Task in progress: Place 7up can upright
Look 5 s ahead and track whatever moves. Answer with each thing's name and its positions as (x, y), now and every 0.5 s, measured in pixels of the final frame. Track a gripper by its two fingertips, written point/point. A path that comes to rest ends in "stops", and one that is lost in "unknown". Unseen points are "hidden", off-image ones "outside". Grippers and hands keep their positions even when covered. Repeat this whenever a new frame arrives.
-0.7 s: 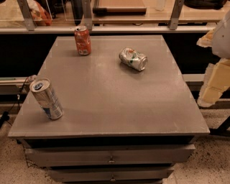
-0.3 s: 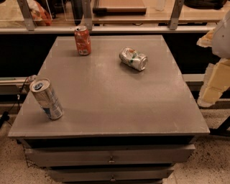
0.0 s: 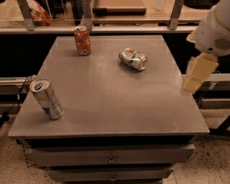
silver and green 7up can: (133, 59) (133, 59) (133, 59) (133, 59) (133, 59) (135, 59) (136, 58) (137, 55) (137, 49) (140, 45) (147, 46)
robot gripper with yellow fingers: (185, 93)/(188, 39) (158, 78)/(167, 36) (140, 69)/(153, 36) (125, 63)/(141, 37) (120, 59)/(138, 40) (121, 60)/(138, 44) (123, 60)/(139, 48) (125, 55)/(136, 46) (123, 46)/(135, 38) (129, 39)/(136, 30) (138, 39)/(144, 28)

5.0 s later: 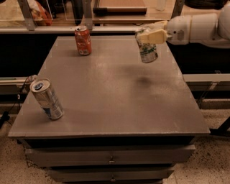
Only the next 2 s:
silver and green 7up can: (147, 46) (149, 52) (152, 58) (154, 63) (153, 65)
robot gripper with yellow fingers: (138, 39)/(144, 28) (143, 46)/(149, 34) (148, 54)/(153, 40) (150, 60)/(156, 45) (149, 64)/(155, 47)

